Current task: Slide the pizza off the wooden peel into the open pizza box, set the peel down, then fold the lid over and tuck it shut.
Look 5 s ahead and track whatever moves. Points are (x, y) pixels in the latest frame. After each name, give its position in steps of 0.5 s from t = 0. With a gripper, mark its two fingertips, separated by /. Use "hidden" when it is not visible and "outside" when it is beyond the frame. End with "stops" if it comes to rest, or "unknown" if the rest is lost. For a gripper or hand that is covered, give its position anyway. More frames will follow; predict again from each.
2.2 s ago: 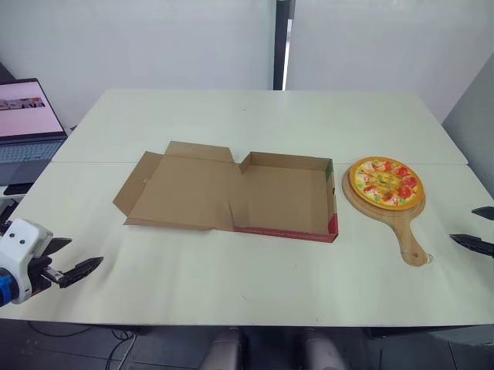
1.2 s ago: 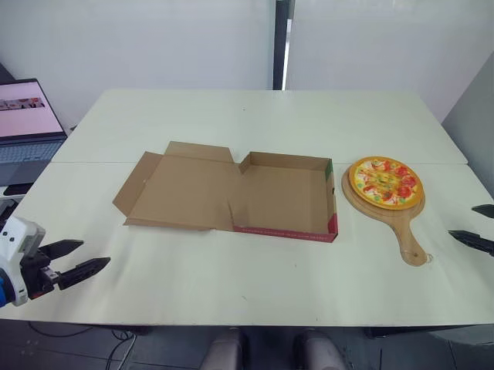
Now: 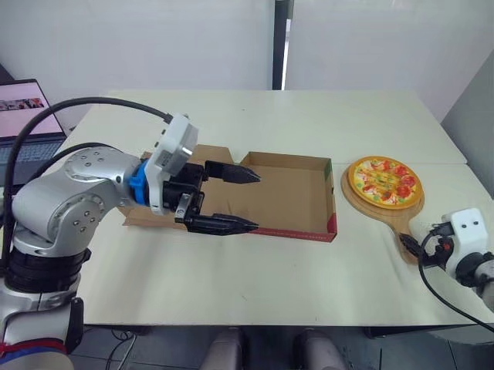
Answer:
toy pizza: (385, 183) (383, 182) (383, 176) (394, 163) (353, 145) (325, 153) (303, 166) (288, 178) (283, 187) (278, 196) (276, 200)
wooden pizza peel: (387, 204) (386, 204) (386, 198) (397, 185) (362, 164) (341, 161) (326, 164) (332, 169) (367, 178) (403, 188) (417, 203)
left gripper: (261, 180)/(259, 227) (273, 185)/(269, 232) (273, 183)/(270, 231) (267, 177)/(265, 222) (227, 176)/(232, 215) (212, 180)/(219, 218) (205, 185)/(213, 223) (212, 184)/(220, 222) (240, 173)/(246, 212) (268, 162)/(272, 203) (293, 160)/(297, 202)
right gripper: (413, 238)/(399, 234) (406, 226)/(386, 226) (404, 221)/(390, 222) (415, 209)/(405, 212) (396, 183)/(385, 192) (380, 176)/(370, 187) (367, 174)/(359, 187) (370, 180)/(363, 192) (399, 197)/(389, 205) (427, 214)/(415, 219) (437, 230)/(423, 232)

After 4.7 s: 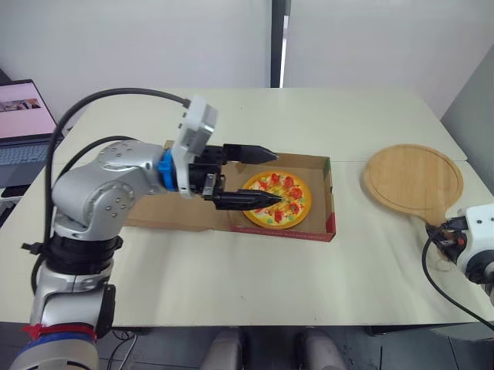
wooden pizza peel: (418, 192) (417, 207) (416, 209) stops
cardboard pizza box: (228, 193) (228, 193) (228, 193) (231, 193) (233, 192) (233, 192) (233, 192) (232, 190) (227, 185) (244, 174) (256, 167)
left gripper: (279, 157)/(283, 199) (284, 164)/(291, 203) (220, 176)/(238, 207) (157, 219)/(181, 225) (140, 230)/(154, 224) (144, 213)/(148, 202) (147, 216)/(150, 201) (151, 213)/(154, 210) (146, 211)/(148, 209) (184, 189)/(185, 186) (210, 174)/(211, 170)
right gripper: (438, 221)/(426, 224) (428, 225)/(414, 231) (390, 185)/(371, 210) (341, 164)/(332, 201) (314, 162)/(311, 202) (309, 165)/(306, 203) (309, 165)/(306, 204) (309, 165)/(306, 204) (308, 166)/(304, 205) (309, 159)/(302, 196) (313, 156)/(303, 186)

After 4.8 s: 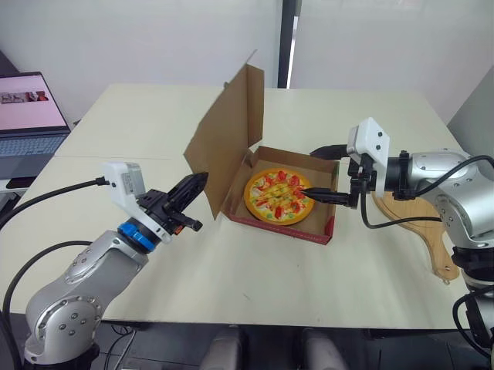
cardboard pizza box: (254, 167) (260, 168) (266, 168) (264, 168) (256, 169) (254, 170) (260, 169) (267, 168) (280, 170) (286, 171) (287, 171)
left gripper: (206, 176)/(208, 172) (216, 172)/(217, 168) (225, 168)/(227, 164) (222, 168)/(224, 164) (211, 170)/(212, 166) (206, 173)/(208, 169) (207, 161)/(208, 157) (207, 150)/(209, 146) (223, 141)/(225, 137) (229, 139)/(231, 136) (230, 139)/(232, 136)
right gripper: (310, 154)/(300, 191) (318, 159)/(307, 178) (326, 164)/(314, 165) (329, 166)/(320, 162) (330, 166)/(324, 165) (337, 169)/(333, 169) (343, 182)/(339, 184) (348, 195)/(345, 198) (343, 229)/(340, 233) (354, 214)/(352, 217) (359, 191)/(351, 196)

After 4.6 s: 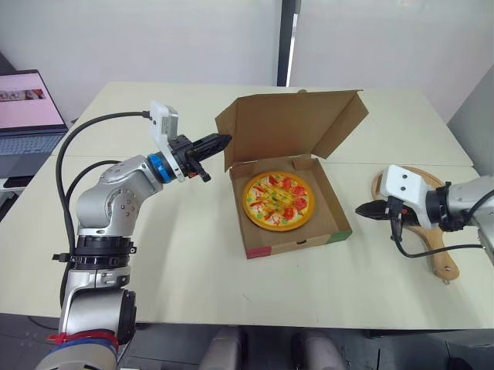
toy pizza: (279, 201) (277, 200) (276, 199) (275, 197) (275, 198) (275, 198) (274, 200) (270, 203) (267, 206) stops
wooden pizza peel: (421, 212) (420, 212) (419, 211) (418, 211) (418, 211) (417, 210) (415, 209) (409, 207) stops
cardboard pizza box: (287, 170) (287, 172) (287, 173) (287, 174) (287, 170) (287, 166) (285, 166) (277, 183) (270, 201) (270, 210) (271, 211)
left gripper: (230, 139)/(232, 136) (230, 139)/(232, 136) (231, 139)/(232, 136) (231, 139)/(232, 136) (234, 134)/(235, 131) (237, 130)/(238, 126) (237, 131)/(239, 127) (228, 152)/(229, 149) (219, 174)/(220, 171) (212, 190)/(212, 187) (211, 193)/(210, 189)
right gripper: (357, 208)/(355, 211) (359, 187)/(350, 192) (362, 165)/(344, 173) (364, 144)/(339, 154) (357, 141)/(339, 151) (350, 138)/(339, 149) (343, 140)/(338, 149) (334, 159)/(330, 163) (329, 181)/(325, 184) (335, 199)/(330, 206) (343, 211)/(329, 228)

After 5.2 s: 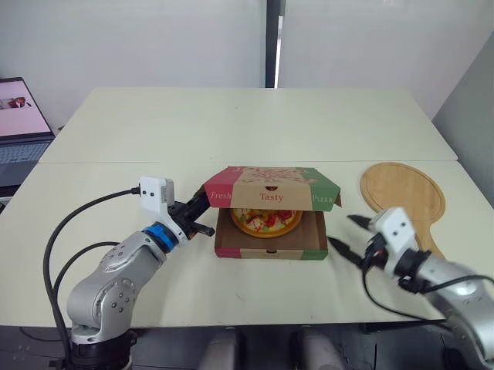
cardboard pizza box: (272, 210) (272, 212) (273, 214) (273, 215) (272, 216) (271, 217) stops
left gripper: (211, 193)/(211, 189) (213, 198)/(212, 194) (215, 203)/(214, 199) (213, 205)/(212, 201) (210, 206)/(209, 203) (207, 208)/(206, 204) (209, 214)/(209, 210) (214, 180)/(214, 177) (235, 198)/(235, 195) stops
right gripper: (347, 216)/(327, 237) (341, 207)/(330, 222) (336, 198)/(334, 207) (334, 197)/(333, 203) (332, 198)/(332, 203) (330, 198)/(330, 203) (326, 203)/(326, 208) (326, 205)/(326, 210) (324, 214)/(324, 218) (331, 227)/(331, 231) (326, 225)/(326, 229)

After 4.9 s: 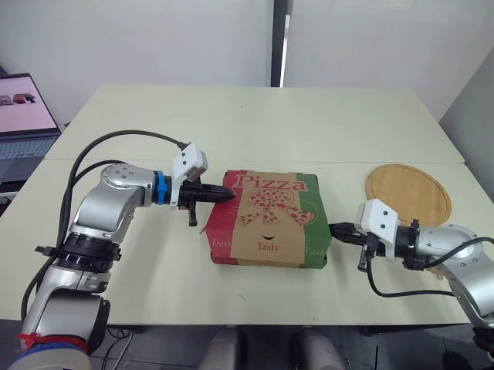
left gripper: (235, 197)/(235, 193) (237, 198)/(237, 195) (239, 199)/(239, 196) (235, 205)/(235, 202) (227, 214)/(227, 211) (219, 223)/(219, 219) (231, 205)/(231, 202) (227, 203)/(228, 200) (212, 222)/(213, 219) (222, 226)/(222, 222) (238, 216)/(239, 213)
right gripper: (328, 225)/(328, 229) (318, 223)/(318, 227) (309, 221)/(308, 224) (303, 221)/(302, 224) (300, 222)/(299, 225) (297, 223)/(296, 226) (295, 220)/(294, 224) (294, 220)/(294, 223) (294, 220)/(294, 223) (295, 220)/(295, 225) (303, 209)/(300, 225)

